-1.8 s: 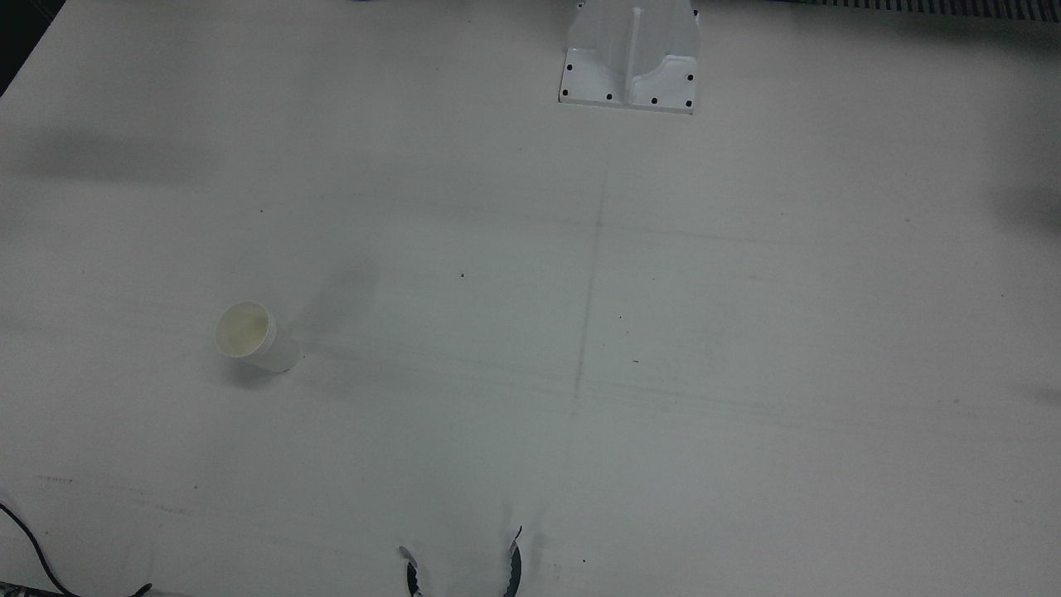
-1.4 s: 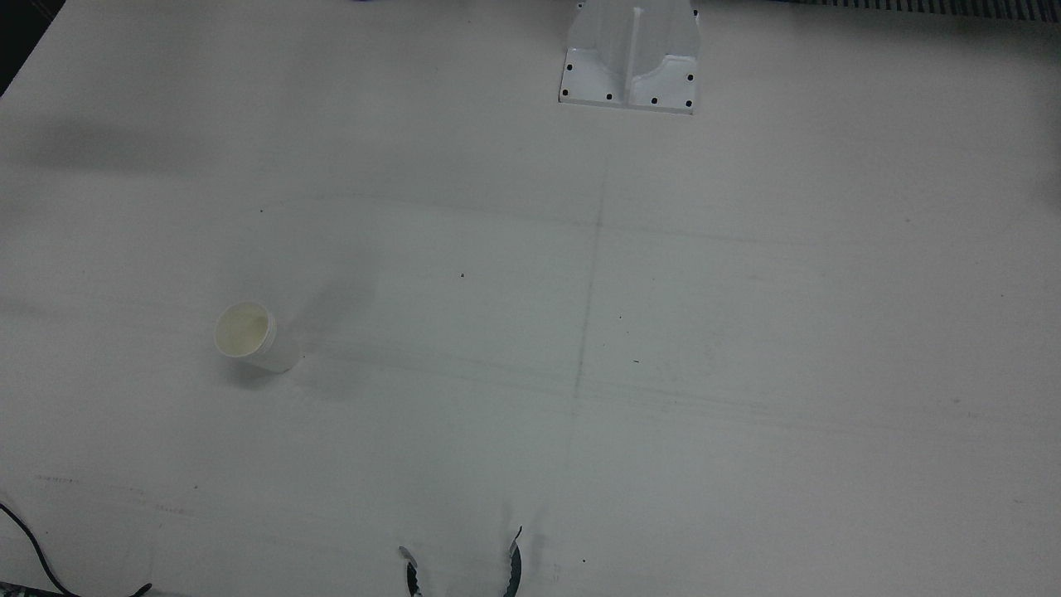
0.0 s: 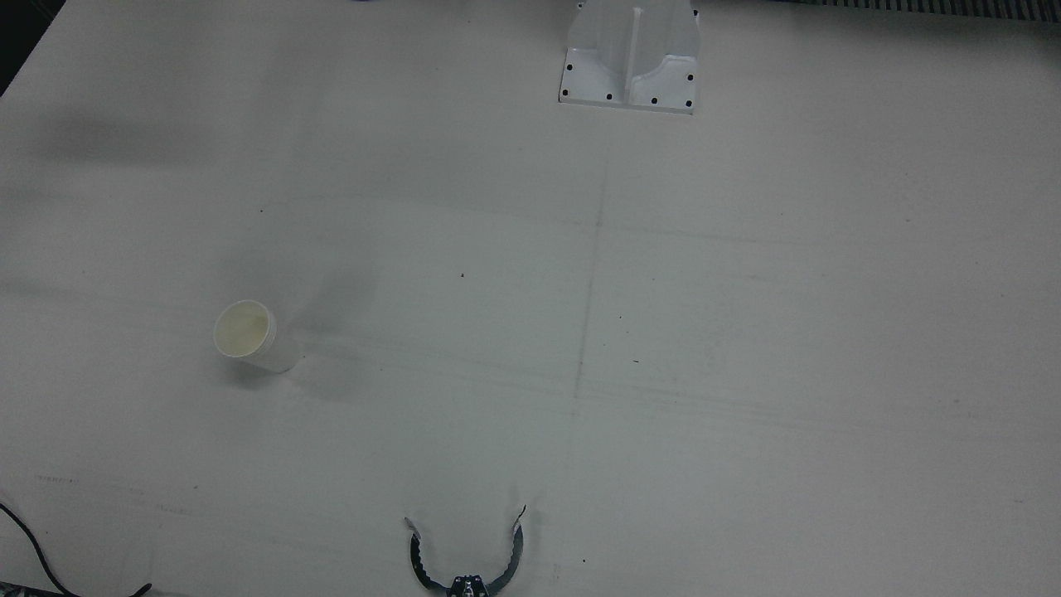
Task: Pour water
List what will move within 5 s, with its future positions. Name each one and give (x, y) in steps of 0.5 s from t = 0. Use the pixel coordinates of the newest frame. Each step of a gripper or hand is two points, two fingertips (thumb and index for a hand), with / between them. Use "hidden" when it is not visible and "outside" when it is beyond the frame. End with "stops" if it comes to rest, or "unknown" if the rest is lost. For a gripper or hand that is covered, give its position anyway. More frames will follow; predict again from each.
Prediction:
two-finger gripper: (406, 517)/(526, 506) (413, 534)/(533, 532) (420, 550)/(540, 559) (426, 565)/(547, 584) stops

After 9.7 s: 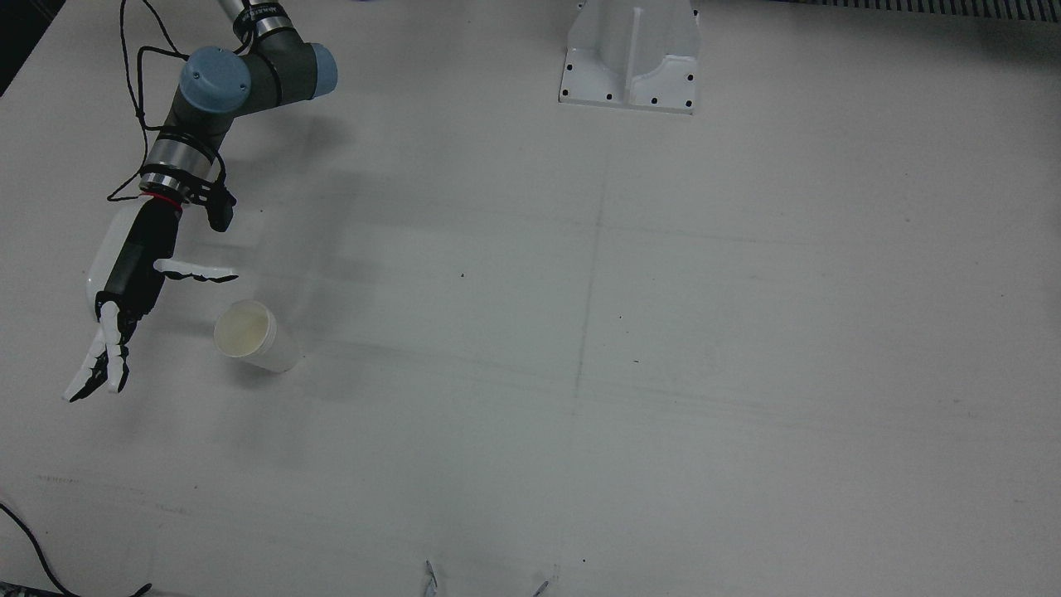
white stacked paper cup: (257, 337) (257, 337) (257, 337) (257, 337) (257, 337) (257, 337) (257, 334) (256, 330) (256, 323) (261, 299) (266, 275)
left robot hand: (235, 274)/(116, 390) (271, 278)/(162, 387) (282, 281)/(182, 389) (287, 285)/(194, 392) (294, 290)/(208, 396) (305, 300)/(228, 398) (306, 312)/(244, 388) (298, 326)/(258, 369) (293, 335)/(271, 350) (300, 316)/(280, 328) (306, 296)/(289, 306)

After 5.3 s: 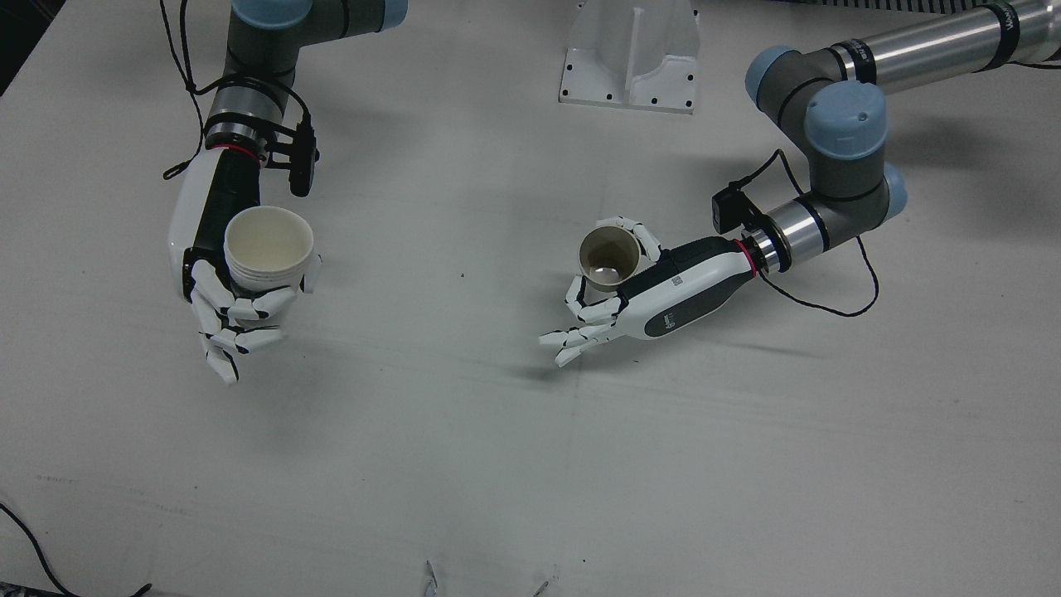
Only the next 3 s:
white stacked paper cup: (269, 262) (372, 237) (472, 233) (536, 236) (506, 213) (275, 216) (126, 219)
brown cup: (608, 264) (603, 259) (601, 258) (608, 268) (646, 297) (895, 395) (1054, 458)
left robot hand: (310, 285)/(293, 294) (408, 272)/(397, 290) (502, 271)/(502, 297) (560, 270)/(571, 298) (528, 243)/(535, 267) (316, 256)/(303, 269) (179, 264)/(154, 270)
right robot hand: (600, 224)/(579, 279) (596, 221)/(572, 274) (594, 220)/(569, 273) (601, 228)/(577, 283) (620, 247)/(597, 308) outside outside

